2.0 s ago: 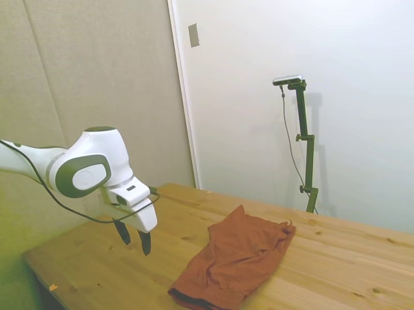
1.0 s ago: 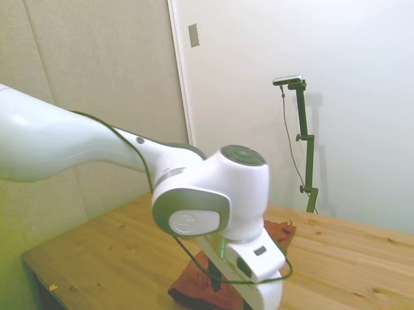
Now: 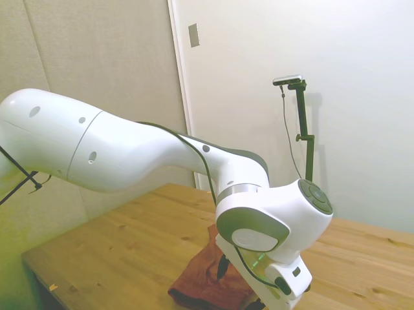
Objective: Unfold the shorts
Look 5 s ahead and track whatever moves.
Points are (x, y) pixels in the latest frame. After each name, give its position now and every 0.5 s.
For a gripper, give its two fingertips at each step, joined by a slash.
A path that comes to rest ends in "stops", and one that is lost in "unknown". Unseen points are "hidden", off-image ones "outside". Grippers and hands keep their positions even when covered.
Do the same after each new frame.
rust-brown shorts: (234, 260) (234, 260) (234, 260) (233, 259) (226, 258) (220, 258) stops
gripper: (245, 309)/(222, 280) outside/(223, 287) (237, 309)/(227, 296) (226, 292)/(226, 291) (188, 245)/(188, 245) (155, 230)/(155, 230) (150, 238)/(144, 234) (204, 218)/(190, 210) (246, 218)/(231, 208) (260, 226)/(248, 216) (262, 221)/(250, 212)

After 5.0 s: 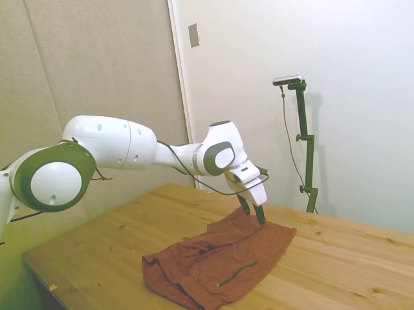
rust-brown shorts: (218, 260) (218, 260) (218, 260) (218, 260) (218, 260) (218, 258) (217, 252) stops
gripper: (262, 221)/(250, 212) (261, 226)/(248, 216) (262, 230)/(249, 220) (259, 227)/(250, 221) (256, 227)/(254, 226) (242, 207)/(242, 207) (214, 187)/(214, 187) (204, 194)/(204, 194) (203, 191)/(199, 189) (211, 185)/(200, 183) (200, 187)/(184, 183)

